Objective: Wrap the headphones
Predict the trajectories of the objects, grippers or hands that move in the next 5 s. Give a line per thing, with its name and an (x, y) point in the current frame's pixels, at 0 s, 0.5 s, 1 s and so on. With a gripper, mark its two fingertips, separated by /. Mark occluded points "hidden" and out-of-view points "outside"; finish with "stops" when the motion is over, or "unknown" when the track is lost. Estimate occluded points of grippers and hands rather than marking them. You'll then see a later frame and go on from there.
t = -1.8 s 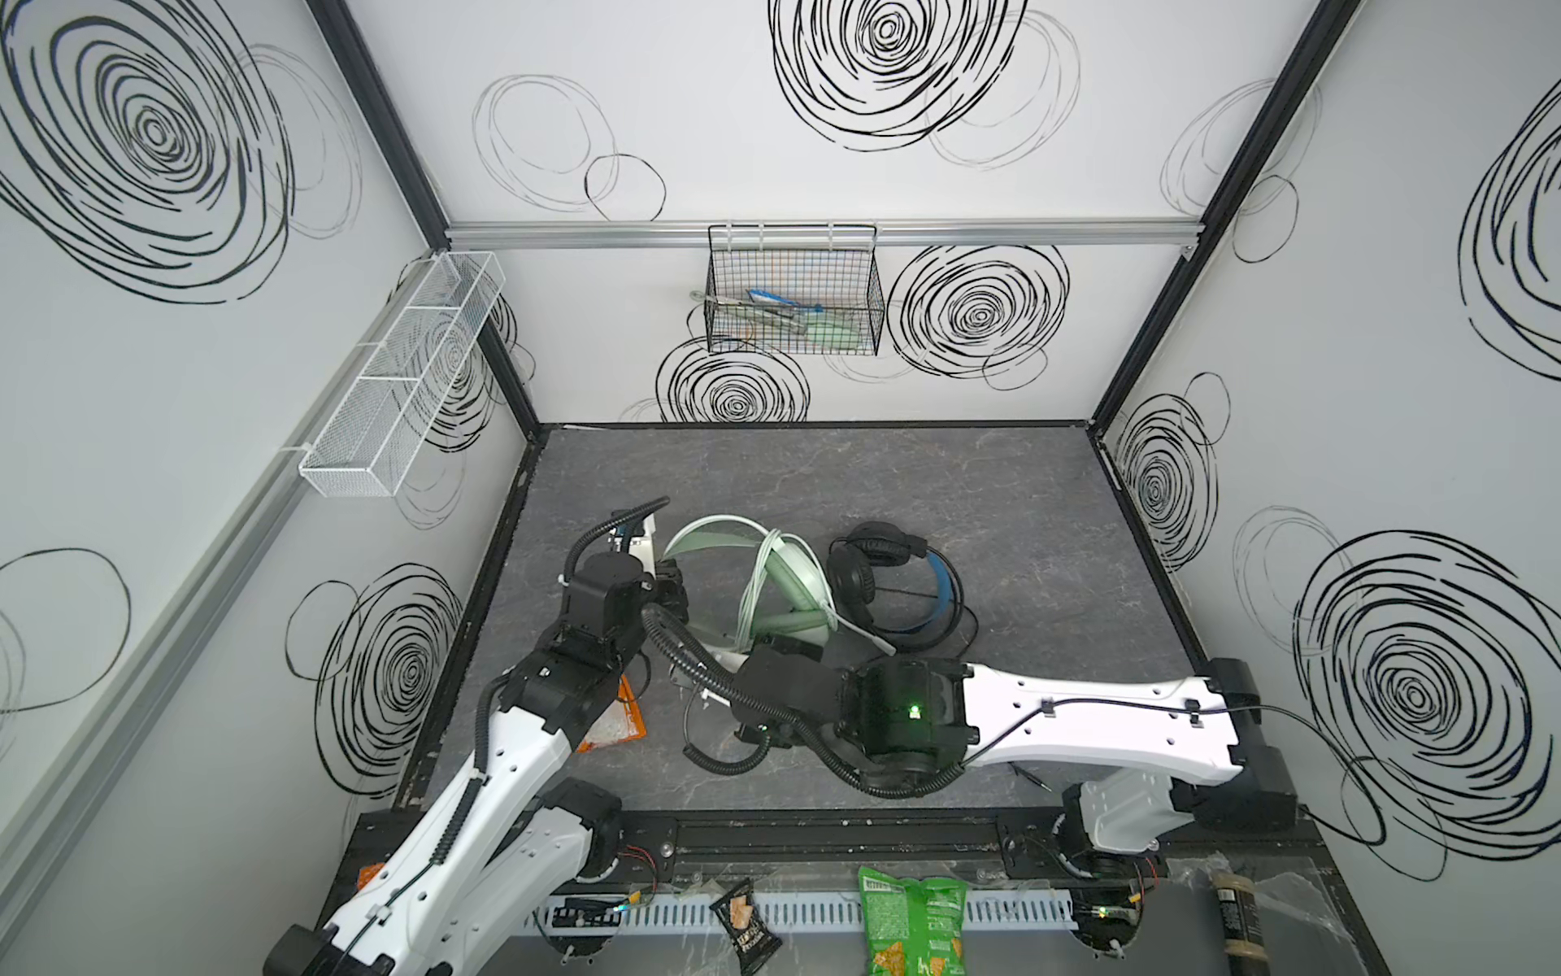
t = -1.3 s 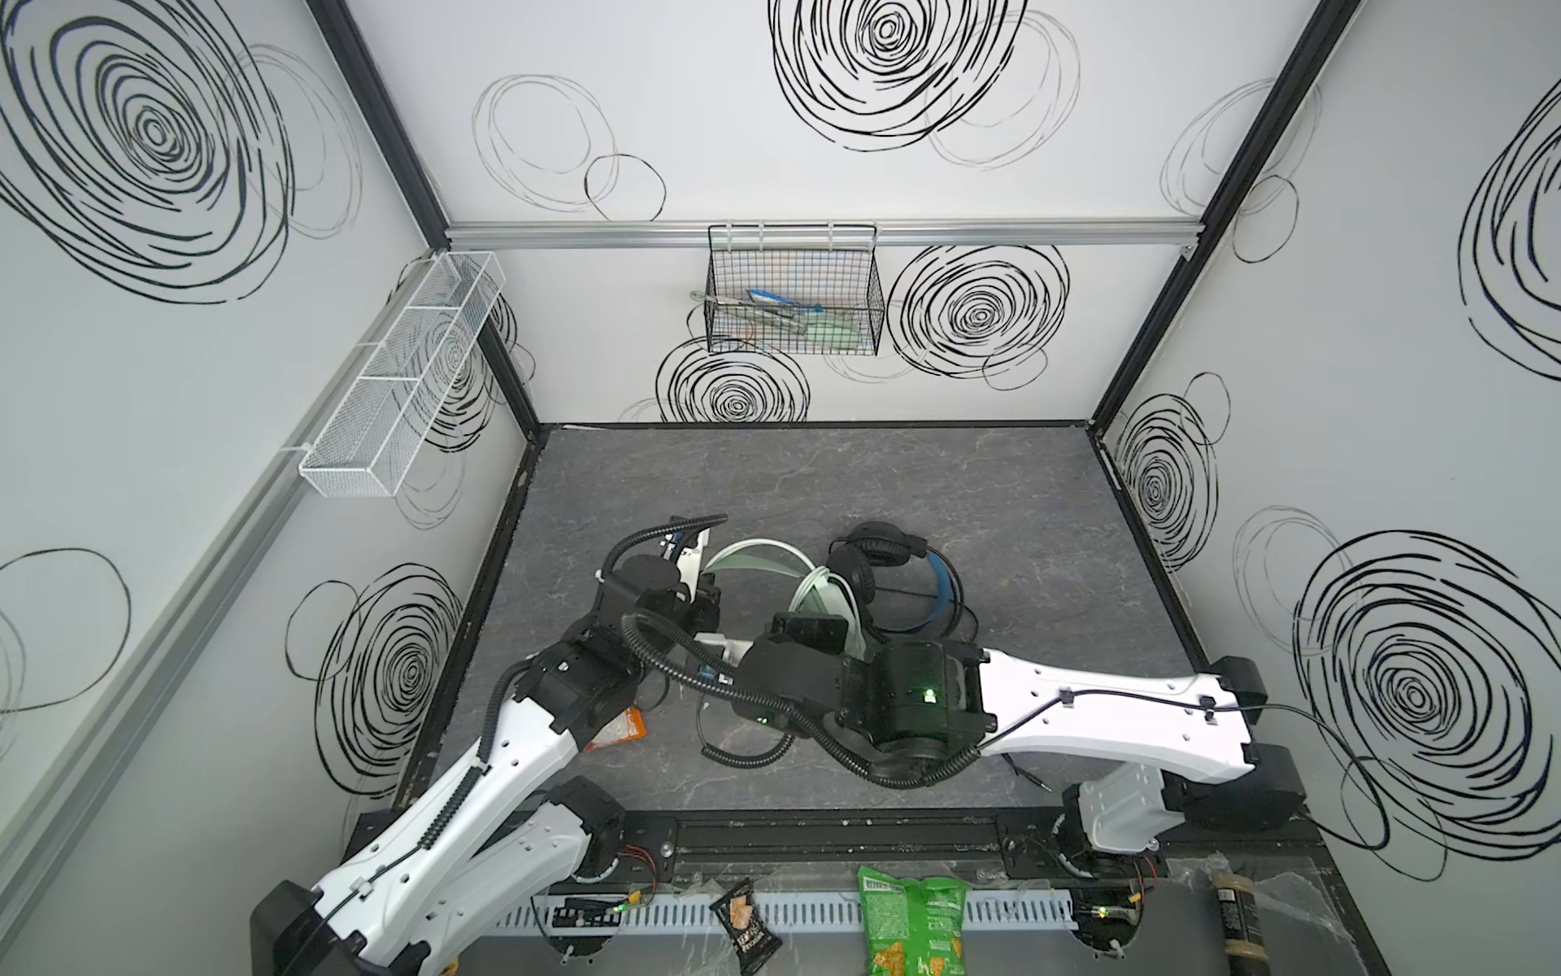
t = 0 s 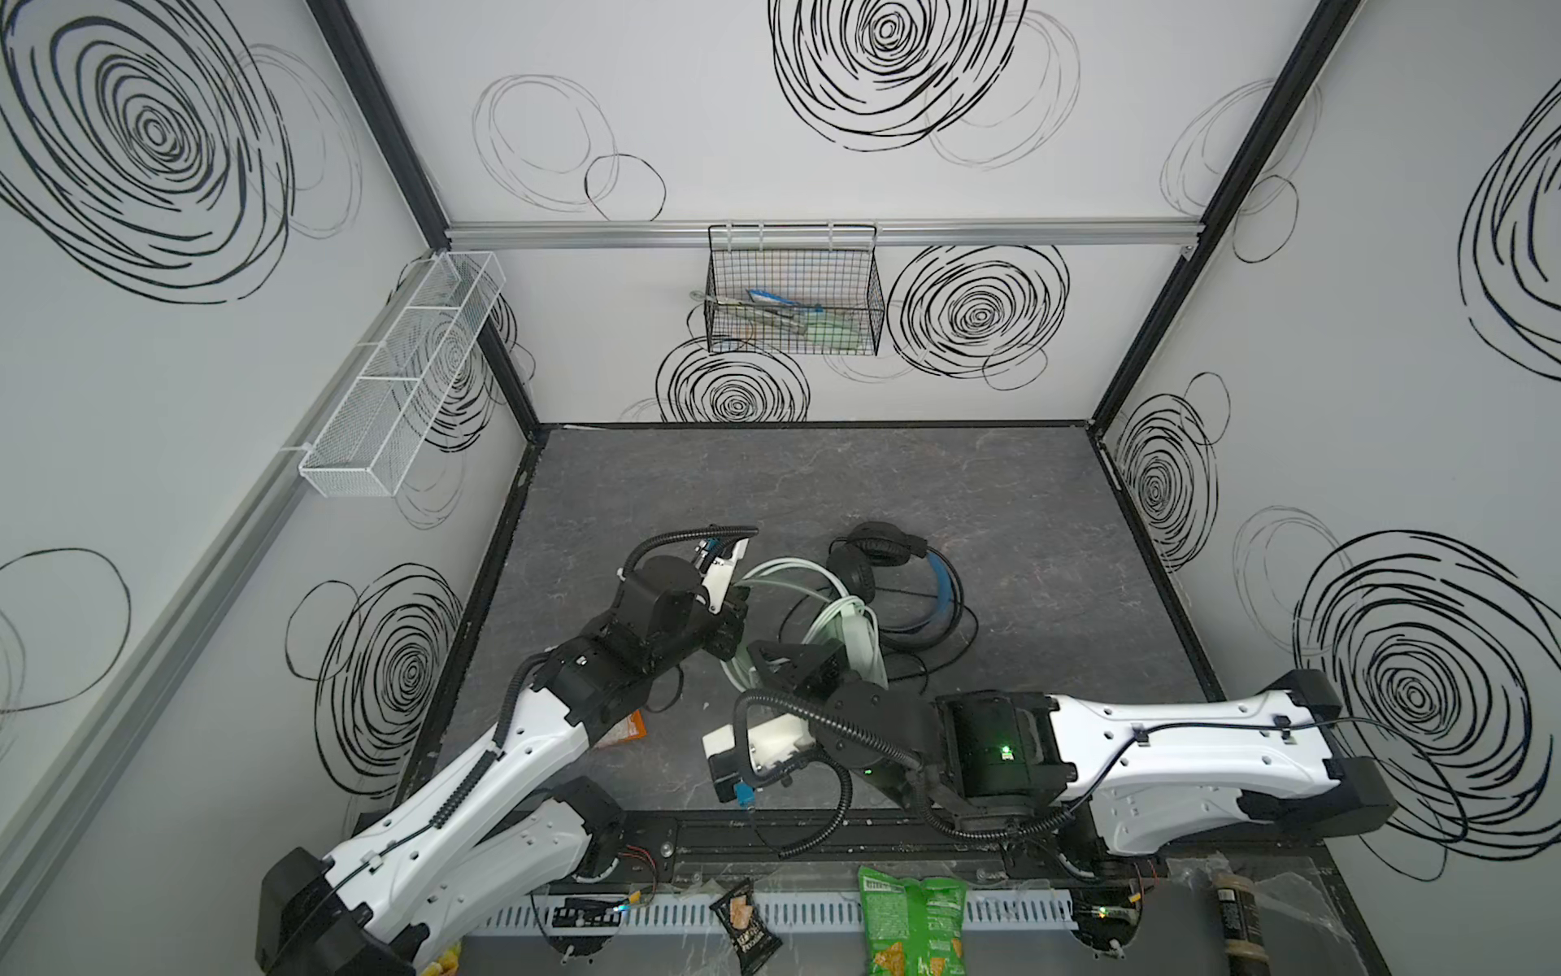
mint green headphones: (810, 639) (817, 651) (820, 661) (820, 678) (822, 694) (808, 661) (789, 632) (782, 617) (778, 605) (761, 564) (744, 524)
left gripper: (734, 615)/(741, 627) (744, 622)/(751, 634) (749, 627)/(756, 639) (749, 629)/(756, 641) (749, 641)/(756, 653) (731, 621)/(737, 635) (711, 599)/(716, 614) (704, 589)/(708, 603) (700, 581)/(702, 595) (690, 546)/(692, 561) (680, 512)/(682, 526)
right gripper: (812, 630)/(827, 632) (824, 625)/(839, 630) (807, 608)/(842, 622) (832, 599)/(850, 606) (852, 584)/(865, 589) (856, 583)/(866, 590) (835, 564)/(844, 573) (823, 552)/(833, 563) (815, 544)/(824, 556) (831, 525)/(836, 549) (847, 505)/(847, 542)

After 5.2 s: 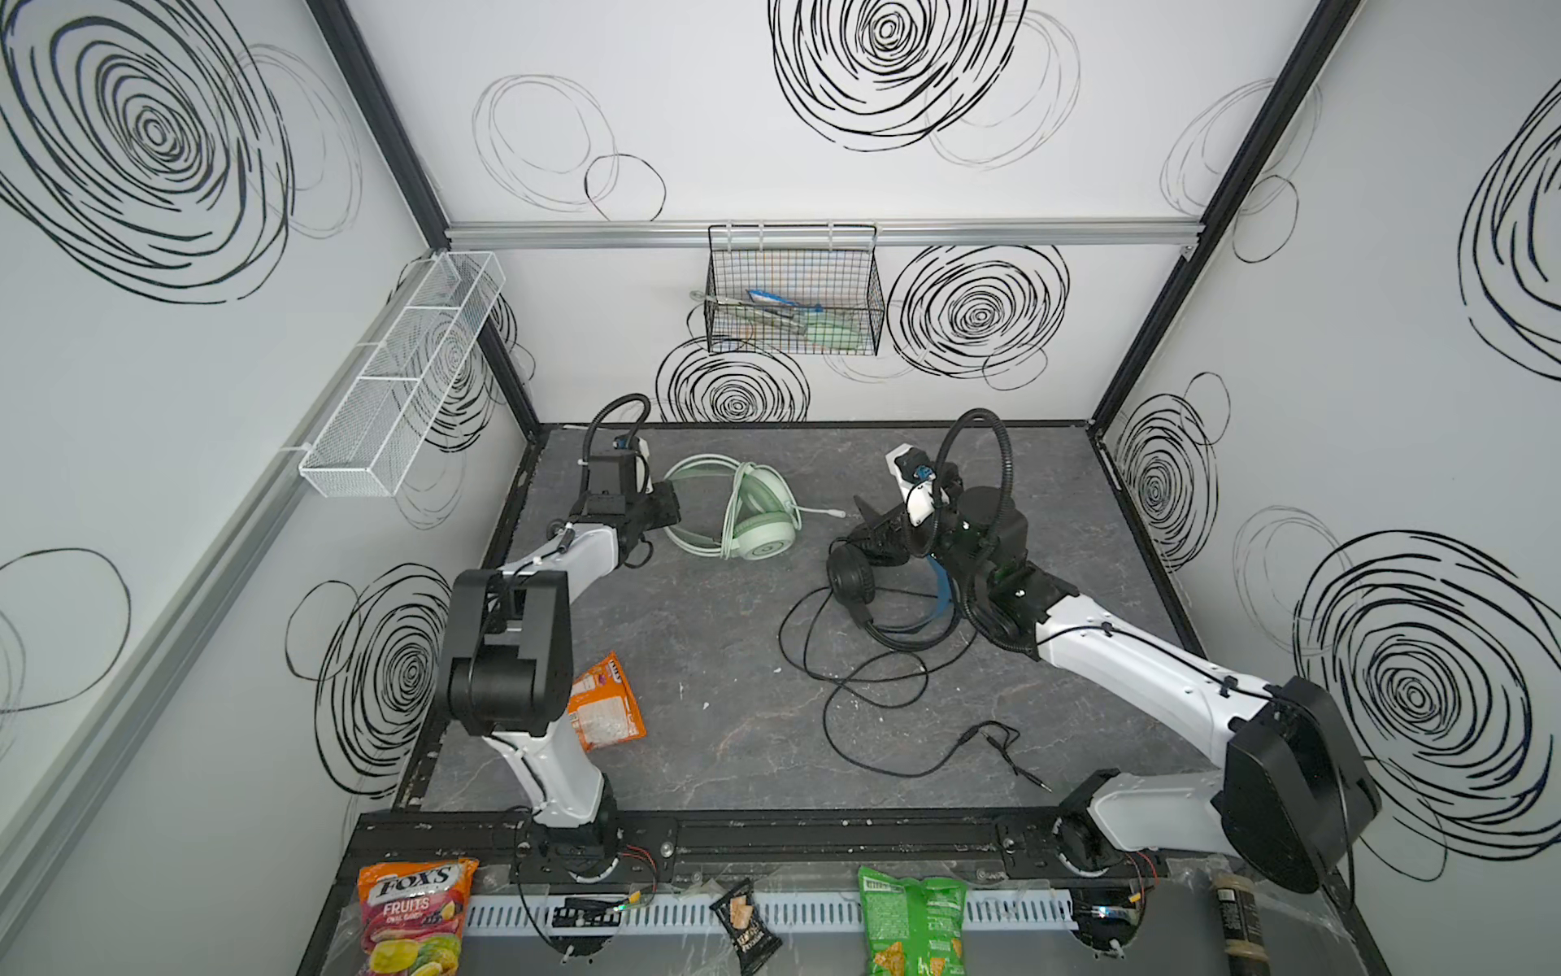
mint green headphones: (737, 508) (732, 506) (727, 505) (707, 505) stops
black and blue headphones: (893, 586) (893, 586) (893, 586) (893, 586) (893, 586) (893, 586) (893, 586) (893, 586) (884, 579) (862, 532) (828, 512)
left gripper: (676, 498)/(678, 512) (676, 495)/(678, 510) (676, 493)/(678, 508) (680, 481)/(683, 508) (654, 461)/(663, 495) (795, 505)/(788, 551) (913, 597)/(896, 633) (942, 615)/(925, 645) (937, 619)/(929, 635) (898, 547)/(891, 563) (857, 508)/(851, 524)
right gripper: (854, 498)/(851, 539) (857, 497)/(854, 539) (861, 495)/(856, 539) (863, 498)/(861, 539) (871, 510)/(873, 551) (920, 542)/(915, 576) (1001, 525)/(996, 572) (1017, 530)/(1010, 581) (1017, 532)/(1010, 583) (996, 533)/(999, 591) (961, 534)/(954, 599)

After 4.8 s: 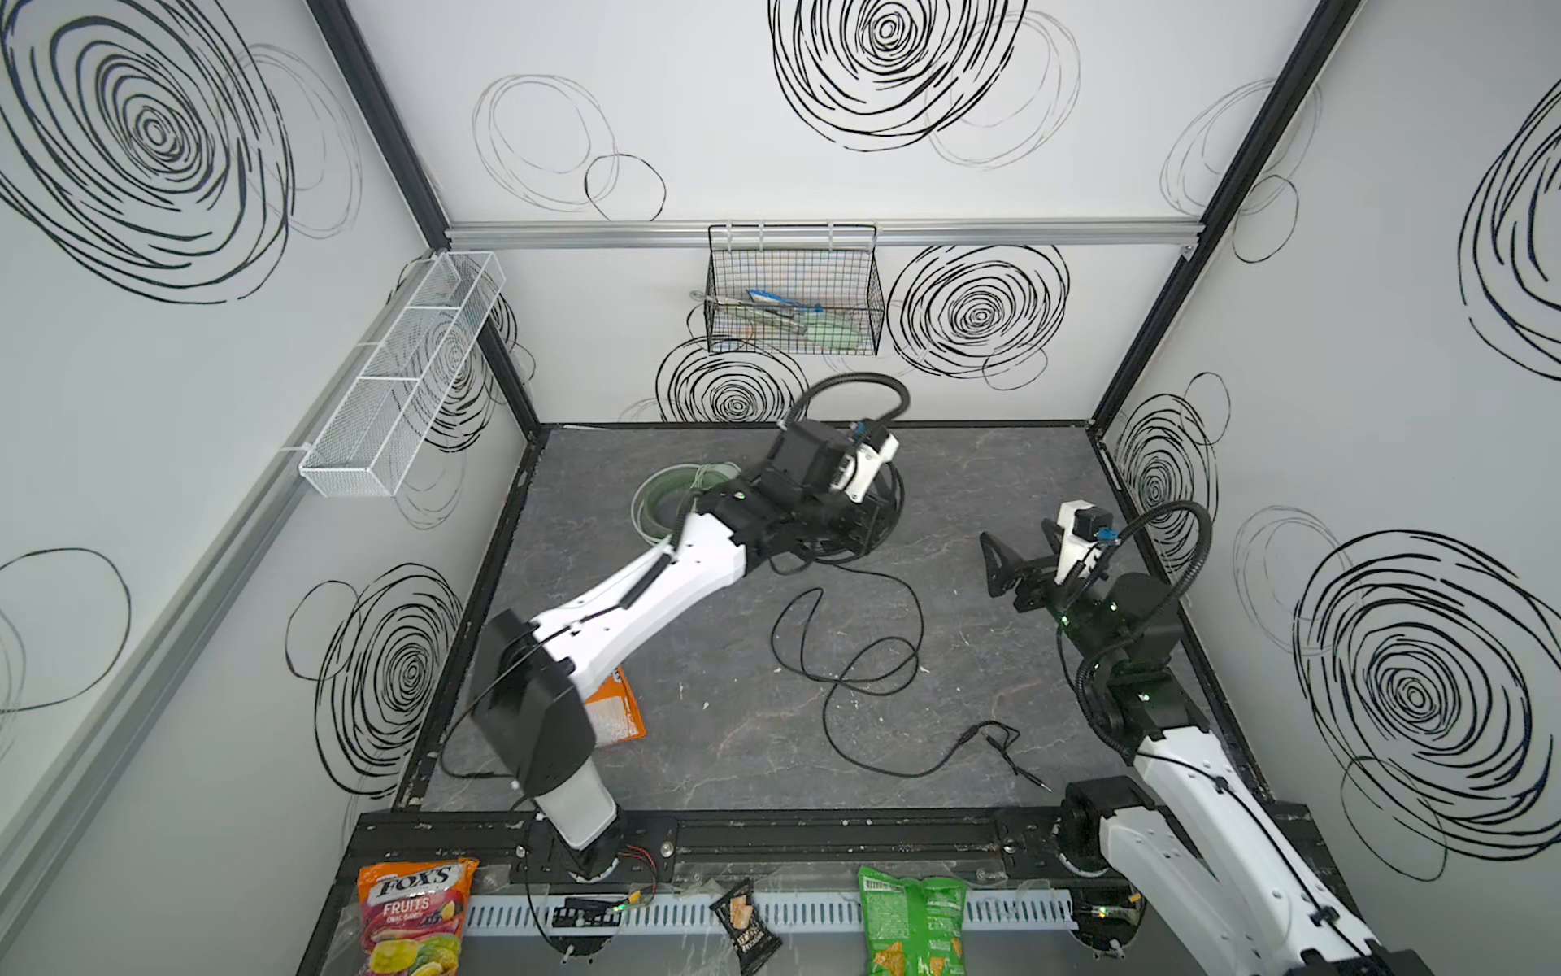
black and blue headphones: (849, 503) (796, 527) (812, 551) (837, 576) (844, 600) (843, 593) (839, 572) (837, 559) (837, 559) (831, 551) (828, 567)
left gripper: (873, 500)/(866, 517) (833, 518)/(829, 534) (851, 547)/(849, 559) (878, 573)/(873, 586) (885, 561)/(880, 573) (858, 549)/(873, 566) (812, 538)/(858, 561) (794, 514)/(854, 550) (811, 504)/(856, 537) (804, 516)/(830, 533) (781, 539)/(797, 549)
right gripper: (983, 534)/(993, 595) (928, 534)/(895, 603) (907, 515)/(868, 581) (907, 505)/(878, 566) (900, 522)/(884, 555) (892, 525)/(881, 547) (883, 522)/(875, 541) (879, 521)/(872, 538) (883, 525)/(876, 542) (884, 539)/(877, 554) (881, 554)/(874, 569)

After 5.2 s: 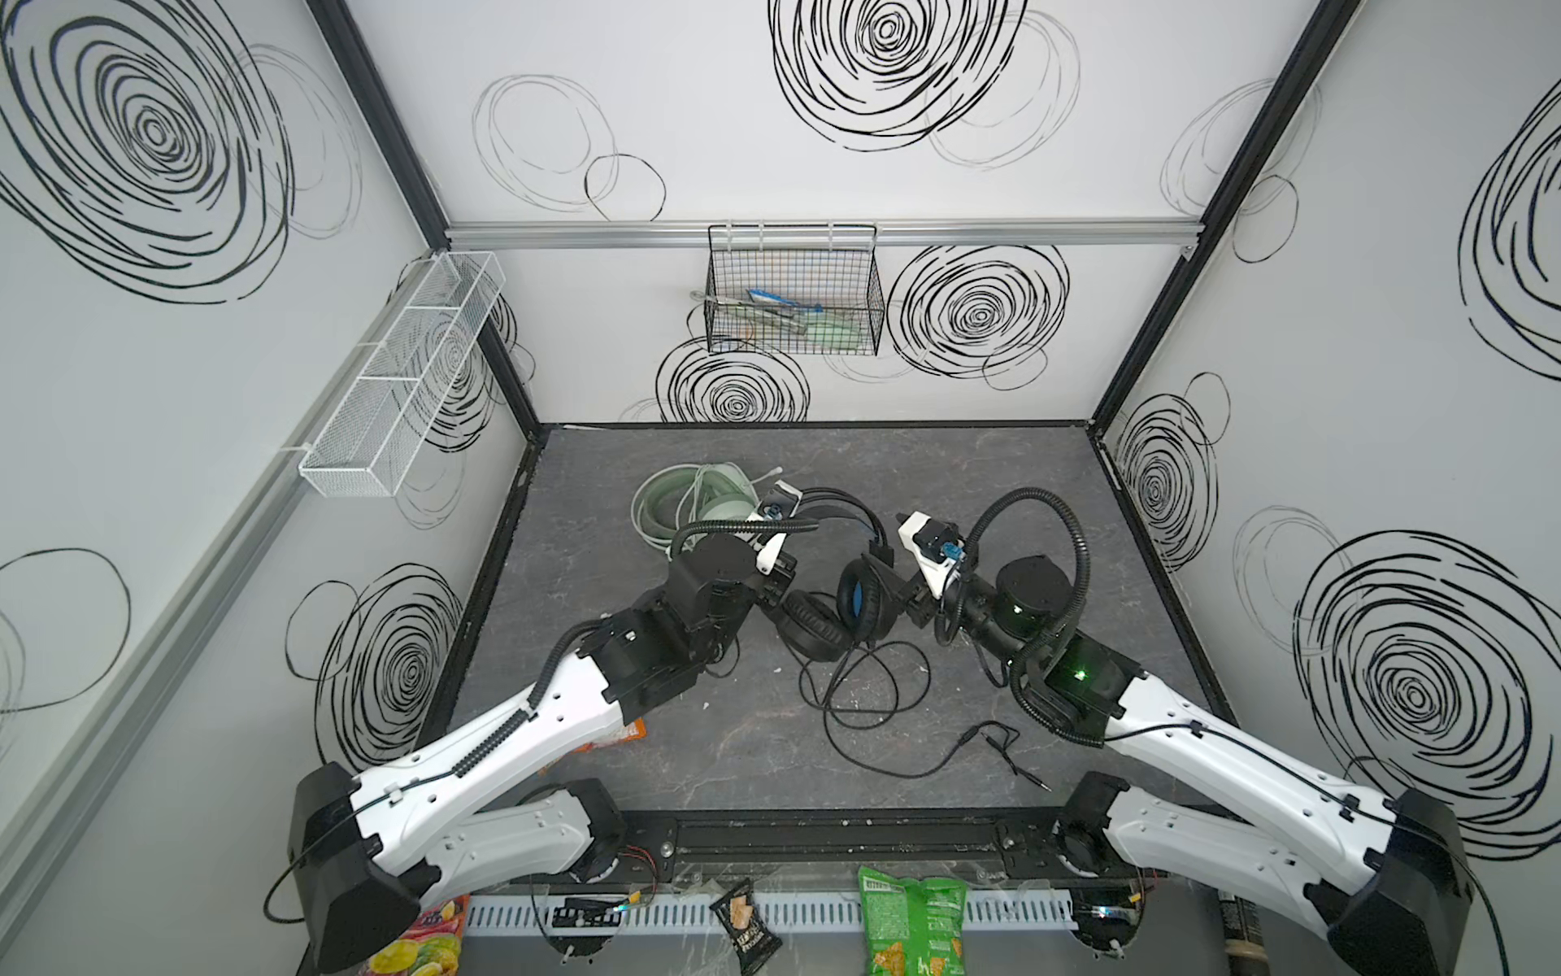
black and blue headphones: (829, 581) (832, 605) (840, 604) (848, 601) (853, 609) (828, 585) (783, 539) (780, 506) (786, 497) (780, 484) (775, 476)
left gripper: (771, 551)/(785, 561) (768, 581)/(780, 590) (762, 564)/(803, 592) (751, 538)/(834, 596) (767, 545)/(820, 588) (751, 550)/(775, 569) (705, 532)/(717, 542) (679, 503)/(692, 513) (672, 490)/(684, 503) (657, 480)/(669, 492) (650, 477)/(663, 489)
right gripper: (881, 559)/(873, 573) (868, 559)/(861, 573) (881, 555)/(874, 569) (885, 558)/(877, 572) (885, 562)/(877, 578) (905, 556)/(882, 584) (930, 546)/(885, 595) (881, 594)/(852, 653) (861, 591)/(836, 647) (852, 598)/(833, 637) (843, 609)/(828, 638)

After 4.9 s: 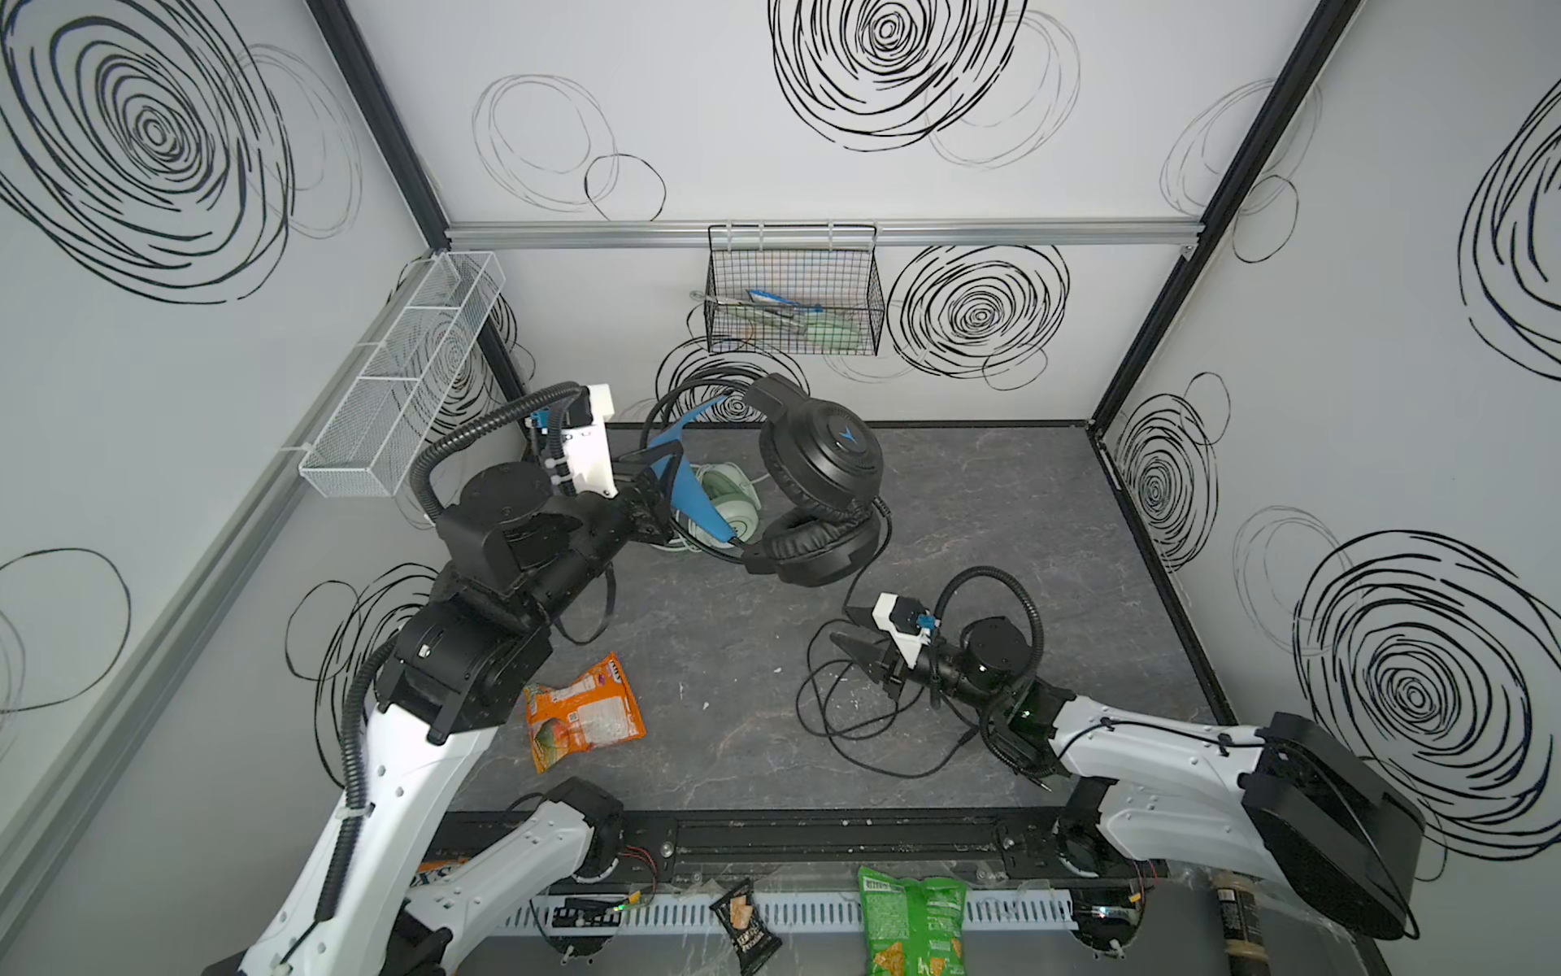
black and blue headphones: (776, 478) (772, 466) (768, 456) (763, 454) (729, 456) (717, 510) (768, 587) (807, 644) (829, 676) (842, 671) (835, 632)
left gripper: (651, 478)/(663, 490) (647, 471)/(659, 484) (644, 467)/(657, 479) (646, 471)/(659, 483) (622, 481)/(637, 488) (632, 515)/(646, 522) (685, 564)/(697, 573) (719, 605)/(729, 617) (737, 605)/(744, 620) (744, 593)/(751, 608) (738, 563)/(747, 577)
right gripper: (844, 610)/(829, 637) (841, 606)/(825, 641) (837, 606)/(820, 643) (827, 620)/(812, 634) (876, 590)/(871, 603) (837, 566)/(829, 581) (816, 542)/(807, 554) (834, 517)/(824, 529) (863, 503)/(856, 515) (871, 520)/(866, 532) (862, 546)/(857, 558)

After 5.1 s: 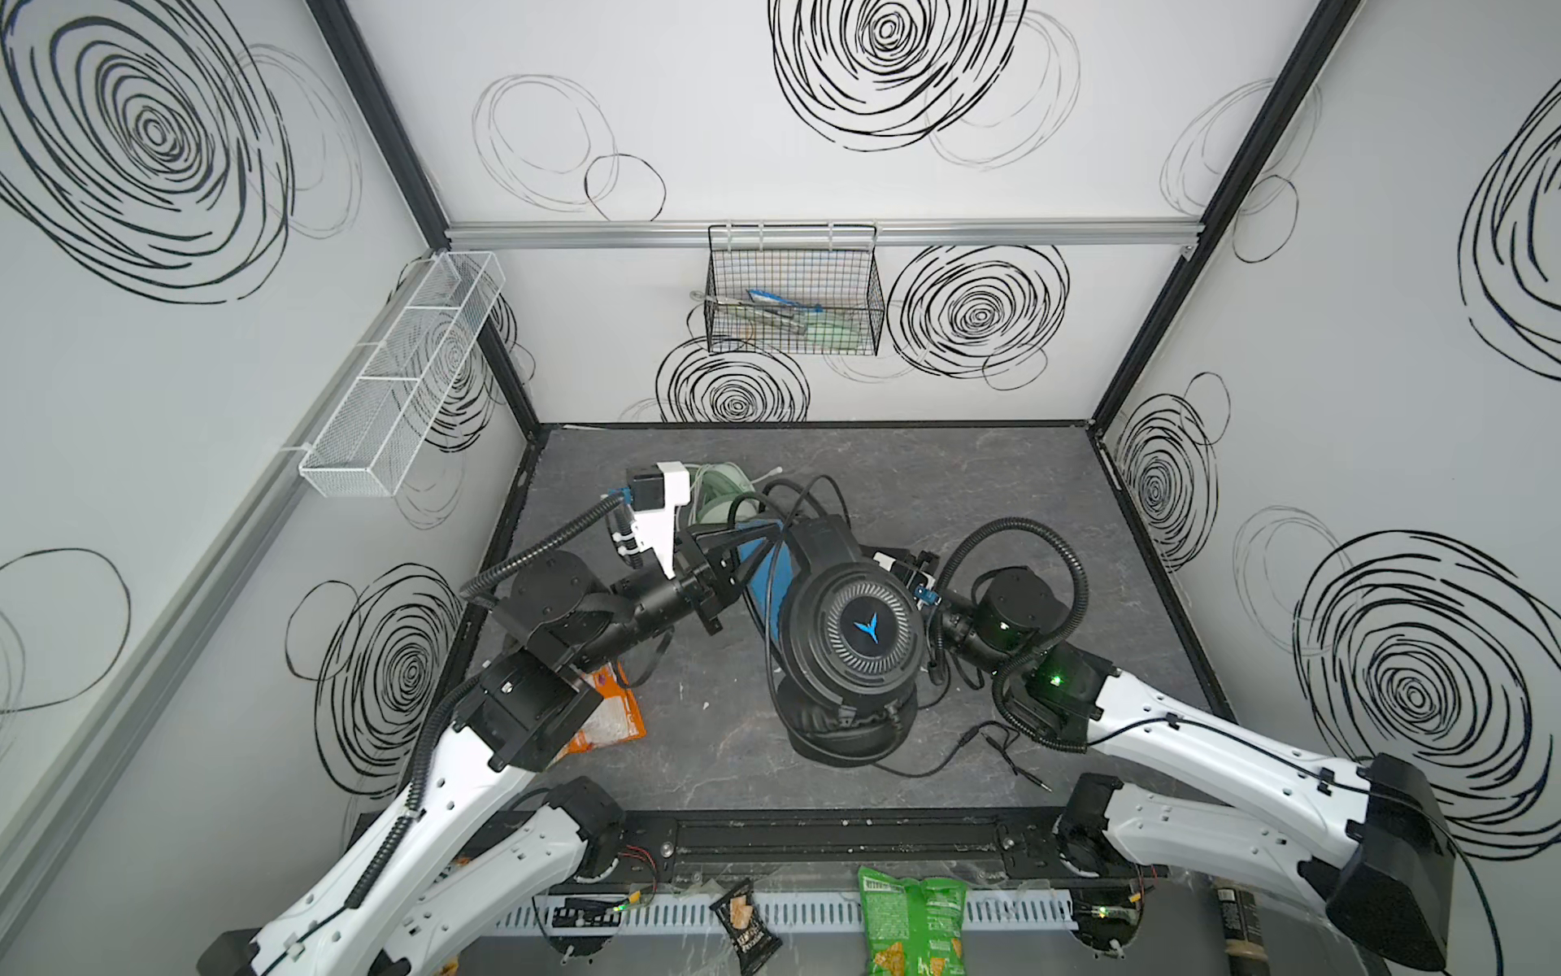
black and blue headphones: (834, 627) (829, 591) (827, 573) (811, 518) (800, 478) (804, 503) (807, 554) (810, 579) (828, 603) (831, 621) (829, 647)
left gripper: (737, 559)/(746, 573) (734, 536)/(744, 551) (734, 532)/(744, 547) (712, 517)/(724, 529) (693, 500)/(708, 509) (709, 505)/(724, 510) (734, 519)/(749, 525) (747, 532)/(761, 540) (773, 554)/(787, 564) (787, 577)/(799, 586) (780, 598)/(793, 608)
right gripper: (861, 549)/(856, 561) (862, 598)/(857, 610) (849, 613)/(844, 626) (817, 623)/(812, 636) (783, 646)/(778, 658) (783, 633)/(777, 644) (801, 594)/(792, 604) (830, 576)/(820, 586) (860, 573)/(850, 583) (866, 573)/(856, 583) (851, 600)/(842, 610)

